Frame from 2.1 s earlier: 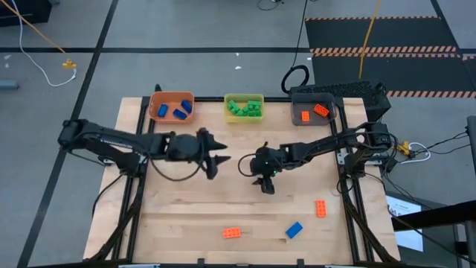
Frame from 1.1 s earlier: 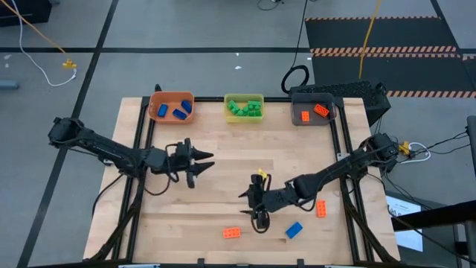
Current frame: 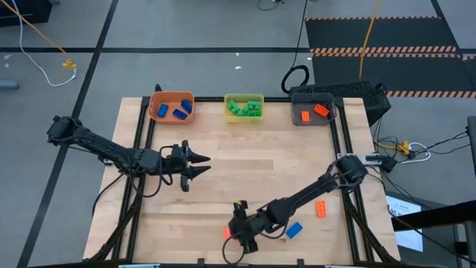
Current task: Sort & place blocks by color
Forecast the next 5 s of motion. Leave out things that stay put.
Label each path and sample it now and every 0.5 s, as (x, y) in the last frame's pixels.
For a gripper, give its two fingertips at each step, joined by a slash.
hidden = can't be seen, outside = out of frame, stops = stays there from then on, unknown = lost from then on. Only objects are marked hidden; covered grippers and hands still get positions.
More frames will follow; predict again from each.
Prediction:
orange block: (232, 233) (232, 233) (231, 232) (232, 220) (257, 175) (295, 112) hidden hidden hidden hidden (322, 116)
robot's right gripper: (233, 237)/(230, 222) (235, 238)/(233, 223) (234, 232)/(232, 220) (234, 227)/(233, 220) (246, 176)/(246, 170) (295, 120)/(299, 115) (318, 113)/(322, 110) (315, 109)/(326, 104) (302, 125)/(312, 118) (312, 165)/(320, 156) (316, 184)/(327, 177)

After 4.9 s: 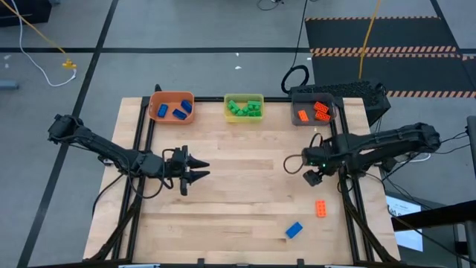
orange block: (321, 208) (321, 208) (321, 208) (322, 208) (324, 208) hidden (301, 119) (305, 113) (309, 106) (311, 103) (312, 101)
robot's right gripper: (315, 181)/(326, 174) (316, 200)/(328, 193) (317, 210)/(329, 204) (316, 210)/(327, 206) (319, 206)/(323, 203) (301, 177)/(305, 174) (299, 128)/(303, 124) (307, 108)/(312, 105) (305, 109)/(316, 103) (293, 127)/(302, 117) (290, 180)/(291, 167)

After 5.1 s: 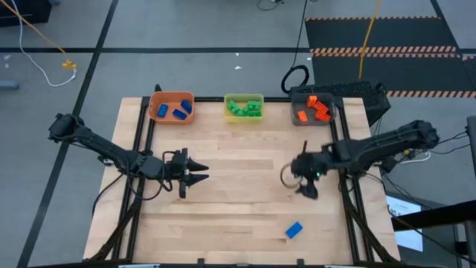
blue block: (294, 230) (294, 230) (294, 230) (292, 228) (286, 227) (273, 222) (252, 204) (240, 190) (239, 185) stops
robot's left gripper: (209, 169)/(209, 176) (208, 167)/(209, 174) (210, 169)/(211, 175) (210, 169)/(211, 176) (210, 169)/(211, 176) (210, 169)/(211, 176) (210, 169)/(211, 176) (214, 169)/(215, 178) (233, 174)/(232, 183) (233, 174)/(228, 188) (240, 177)/(236, 188)
robot's right gripper: (295, 191)/(294, 177) (297, 222)/(290, 206) (299, 235)/(292, 219) (296, 229)/(290, 215) (289, 224)/(286, 217) (277, 222)/(275, 215) (253, 207)/(252, 201) (243, 191)/(242, 185) (242, 187)/(241, 181) stops

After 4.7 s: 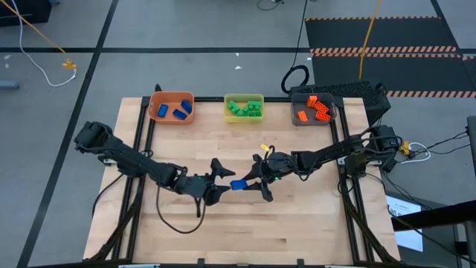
blue block: (239, 185) (239, 182) (239, 181) (239, 180) (236, 171) (226, 148) (218, 130) (217, 128) (218, 128) (219, 124) (203, 114)
robot's left gripper: (235, 174)/(231, 187) (241, 177)/(237, 188) (241, 177)/(238, 187) (239, 181)/(237, 185) (235, 168)/(235, 173) (221, 145)/(223, 151) (212, 124)/(215, 129) (213, 126)/(216, 131) (213, 128)/(216, 133) (214, 120)/(217, 125) (204, 115)/(208, 119)
robot's right gripper: (242, 187)/(241, 181) (242, 184)/(241, 179) (242, 184)/(241, 178) (242, 185)/(241, 178) (240, 184)/(239, 173) (247, 174)/(247, 163) (256, 174)/(257, 163) (260, 178)/(260, 168) (259, 172)/(260, 161) stops

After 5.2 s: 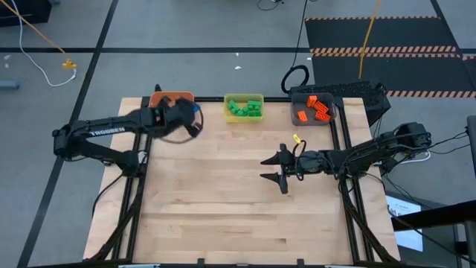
blue block: (193, 109) (178, 114) (174, 115) (175, 113) (177, 110) stops
robot's left gripper: (190, 109)/(194, 112) (171, 97)/(176, 99) (166, 97)/(176, 103) (169, 98)/(184, 106) (213, 124)/(218, 134) (220, 154)/(220, 155) (200, 165)/(200, 165) (189, 167)/(189, 167) (186, 167)/(186, 167) (184, 165)/(184, 165) (185, 161)/(185, 161)
robot's right gripper: (260, 174)/(260, 163) (259, 169)/(260, 158) (258, 167)/(260, 157) (258, 168)/(260, 157) (260, 167)/(261, 156) (279, 161)/(279, 155) (289, 157)/(289, 157) (290, 160)/(290, 160) (290, 162)/(290, 162) (292, 164)/(292, 164) (296, 163)/(296, 163)

